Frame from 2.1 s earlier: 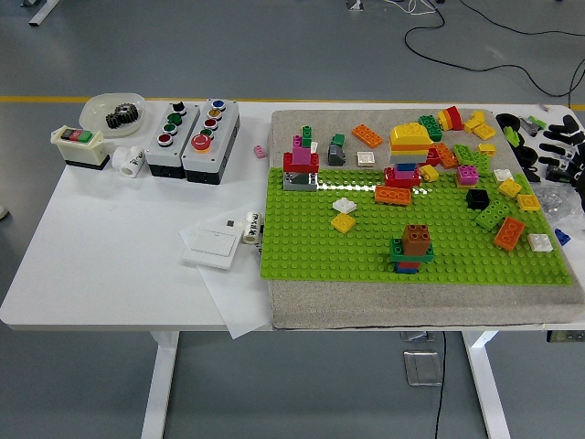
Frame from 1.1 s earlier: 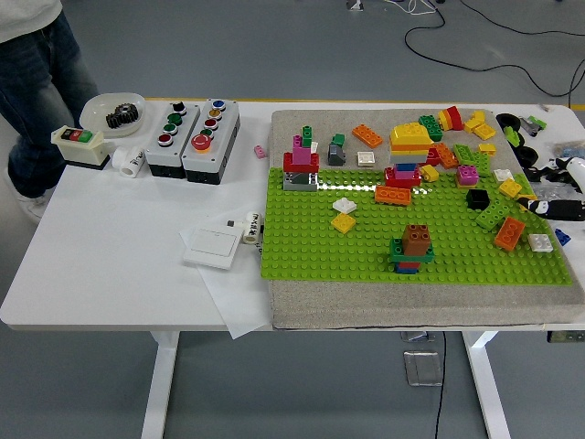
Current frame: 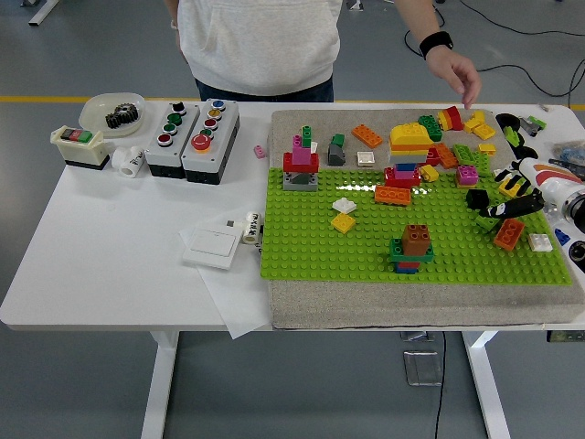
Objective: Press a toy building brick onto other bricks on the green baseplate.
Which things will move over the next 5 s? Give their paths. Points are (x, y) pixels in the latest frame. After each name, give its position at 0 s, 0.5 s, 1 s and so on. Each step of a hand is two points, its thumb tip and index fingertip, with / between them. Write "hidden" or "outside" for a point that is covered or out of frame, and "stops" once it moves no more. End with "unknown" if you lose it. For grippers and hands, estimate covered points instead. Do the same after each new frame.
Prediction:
white and black robot hand: (479, 213)/(495, 180) (477, 218)/(495, 187) (474, 223)/(492, 195) (473, 223)/(492, 194) (474, 222)/(492, 192) (473, 226)/(491, 195) (473, 228)/(491, 196) (473, 230)/(490, 197) (472, 230)/(489, 200) stops
human hand (bead bracelet) on the left: (186, 57)/(189, 64) (240, 46)/(239, 52) (246, 38)/(245, 45) (244, 59)/(242, 66) (245, 65)/(242, 72) (245, 70)/(242, 76) (248, 86)/(244, 89) stops
human hand (black watch) on the right: (462, 91)/(467, 107) (502, 156)/(516, 166) (511, 165)/(526, 173) (496, 171)/(508, 185) (489, 176)/(505, 193) (500, 167)/(519, 176) (508, 170)/(532, 179) stops

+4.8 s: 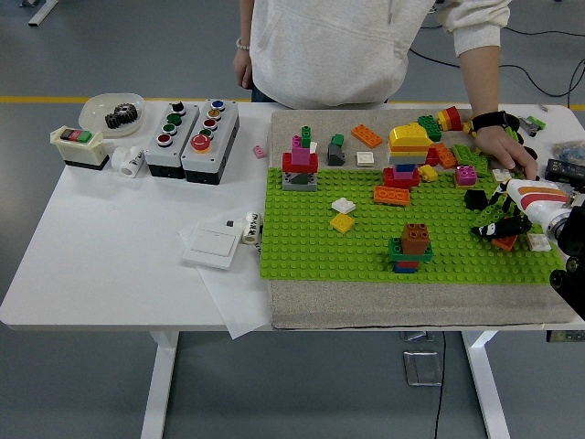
lime green long brick: (490, 215) (489, 214) (492, 199) (484, 184) (453, 183) (430, 194) (421, 217) (408, 225) (413, 226) (419, 228) (420, 229)
white and black robot hand: (471, 230)/(489, 204) (471, 227)/(489, 201) (469, 212)/(494, 185) (462, 199)/(486, 169) (438, 200)/(449, 167) (417, 213)/(423, 176) (409, 236)/(410, 199) (399, 247)/(396, 206) (406, 247)/(401, 208) (412, 248)/(408, 211) (414, 249)/(409, 213)
human hand (bead bracelet) on the left: (249, 85)/(244, 89) (250, 86)/(245, 89) (250, 86)/(245, 89) (250, 86)/(246, 89) (252, 85)/(248, 88) (255, 86)/(250, 88) (256, 86)/(251, 88) (259, 84)/(254, 87) (278, 76)/(269, 81) (316, 59)/(315, 70) (462, 110)/(456, 124)
human hand (black watch) on the right: (511, 168)/(531, 180) (509, 168)/(523, 177) (508, 167)/(523, 177) (507, 166)/(523, 177) (505, 165)/(525, 175) (503, 160)/(526, 172) (496, 166)/(518, 178) (496, 170)/(521, 179) (518, 99)/(525, 119) (469, 44)/(469, 62) (495, 80)/(500, 103)

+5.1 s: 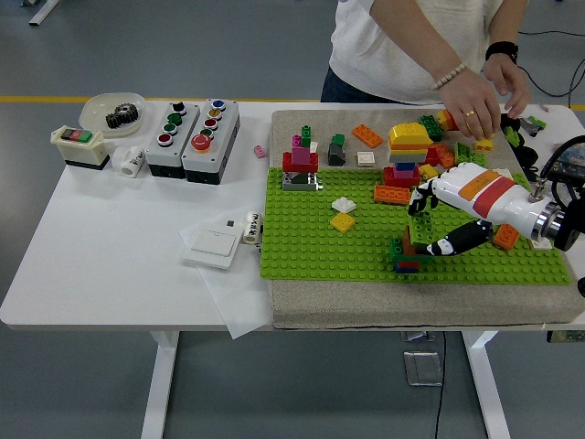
orange long brick: (508, 233) (508, 233) (508, 233) (508, 233) (508, 233) (508, 235) (516, 204) (513, 192) stops
white and black robot hand: (414, 250)/(409, 213) (414, 248)/(409, 212) (415, 249)/(405, 205) (405, 205)/(410, 171) (397, 209)/(403, 189) (400, 235)/(406, 215) (406, 249)/(410, 226) (410, 248)/(413, 225) (412, 249)/(416, 226) (412, 251)/(416, 229) (412, 254)/(416, 230)
human hand (bead bracelet) on the left: (496, 123)/(489, 138) (527, 165)/(529, 179) (527, 165)/(528, 181) (525, 165)/(528, 181) (523, 166)/(528, 183) (514, 216)/(505, 239) (514, 194)/(525, 207) (485, 187)/(507, 192) (463, 191)/(481, 197) (465, 198)/(474, 211) (498, 177)/(508, 191)
human hand (black watch) on the right: (504, 92)/(511, 116) (503, 160)/(523, 177) (503, 160)/(528, 180) stops

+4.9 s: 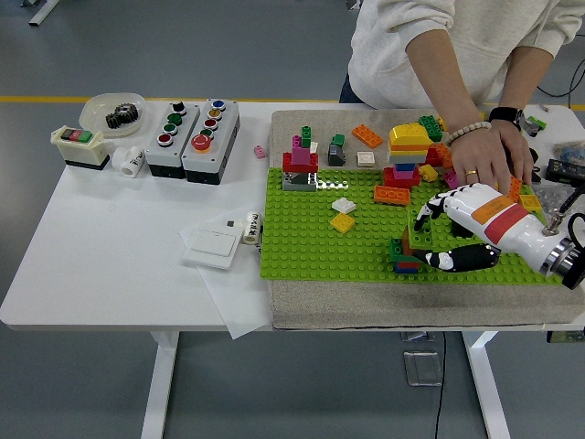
white square brick: hidden hidden hidden hidden hidden hidden hidden (502, 167) hidden (476, 179) (476, 179)
human hand (bead bracelet) on the left: (495, 178)/(505, 194) (508, 170)/(517, 180) (505, 169)/(512, 181) (505, 169)/(513, 181) (505, 170)/(513, 181) (509, 171)/(518, 182) (510, 171)/(518, 183) (504, 165)/(512, 171) (485, 165)/(496, 175) (439, 110)/(438, 124) (362, 92)/(360, 105)
human hand (black watch) on the right: (504, 162)/(528, 184) (504, 162)/(528, 184) (504, 162)/(529, 185) (504, 162)/(529, 185) (504, 162)/(529, 185) (504, 162)/(529, 185) (504, 162)/(528, 185) (504, 162)/(528, 185) (505, 162)/(528, 185) (505, 162)/(528, 185) (499, 157)/(511, 168)

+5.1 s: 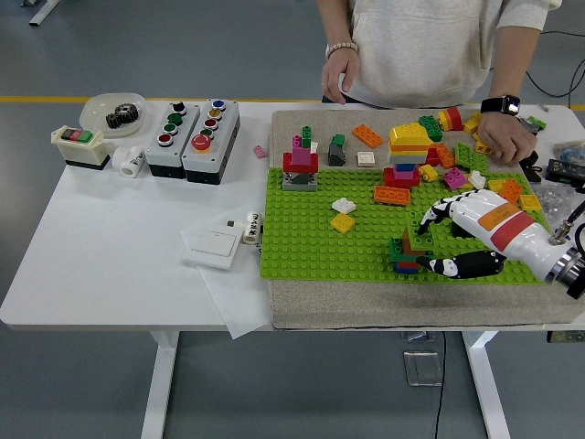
red and yellow brick stack: (450, 119) (452, 120) (439, 115) (430, 114) stops
small yellow brick: (484, 146) (481, 146) (467, 145) stops
white and black robot hand: (416, 260)/(420, 233) (415, 261)/(419, 235) (414, 250)/(418, 224) (424, 211)/(433, 176) (452, 161)/(468, 119) (488, 141)/(505, 116) (511, 128)/(524, 116) (517, 123)/(527, 116) (523, 129)/(534, 123) (517, 136)/(529, 130) (513, 143)/(524, 137)
human hand (bead bracelet) on the left: (346, 91)/(344, 103) (292, 99)/(298, 106) (302, 103)/(306, 113) (304, 108)/(306, 117) (306, 110)/(306, 119) (306, 110)/(307, 119) (301, 89)/(300, 99) (223, 48)/(231, 56) (147, 32)/(155, 37) (53, 54)/(59, 58) (52, 9)/(58, 16)
human hand (black watch) on the right: (498, 155)/(506, 164) (437, 121)/(485, 149) (418, 123)/(449, 136) (410, 123)/(441, 134) (407, 123)/(436, 133) (407, 123)/(439, 135) (404, 120)/(443, 138) (370, 91)/(415, 111) (165, 40)/(176, 48) (54, 55)/(60, 62) (55, 7)/(60, 16)

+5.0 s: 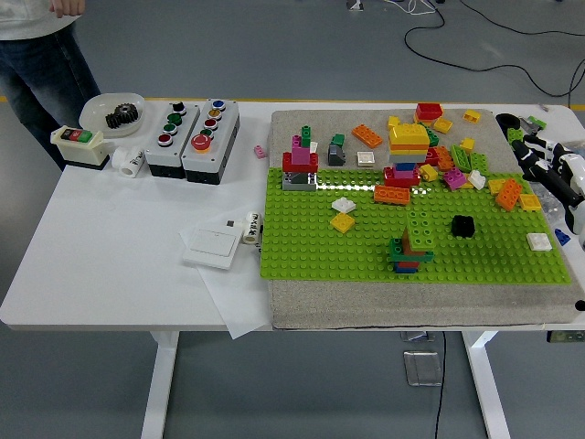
white and black robot hand: (513, 143)/(524, 137) (514, 136)/(524, 132) (514, 129)/(522, 123) (513, 124)/(523, 118) (526, 140)/(528, 116) (546, 155)/(548, 140) (528, 171)/(537, 145) (493, 190)/(528, 158) (474, 209)/(481, 184) (463, 227)/(462, 200) (457, 237)/(453, 207)
human hand (bead bracelet) on the left: (52, 9)/(58, 16) outside (67, 3)/(72, 10) outside outside (72, 26)/(69, 32) (110, 40)/(108, 47) (180, 45)/(179, 52) (254, 52)/(254, 59) (281, 55)/(280, 62) (283, 58)/(281, 66)
human hand (black watch) on the right: (55, 7)/(60, 16) outside (73, 5)/(84, 5) (90, 1)/(92, 5) (216, 11)/(236, 21) (385, 99)/(415, 122) (404, 81)/(426, 107) (416, 94)/(435, 123) (420, 122)/(441, 154) (423, 132)/(439, 164) (423, 133)/(439, 167)

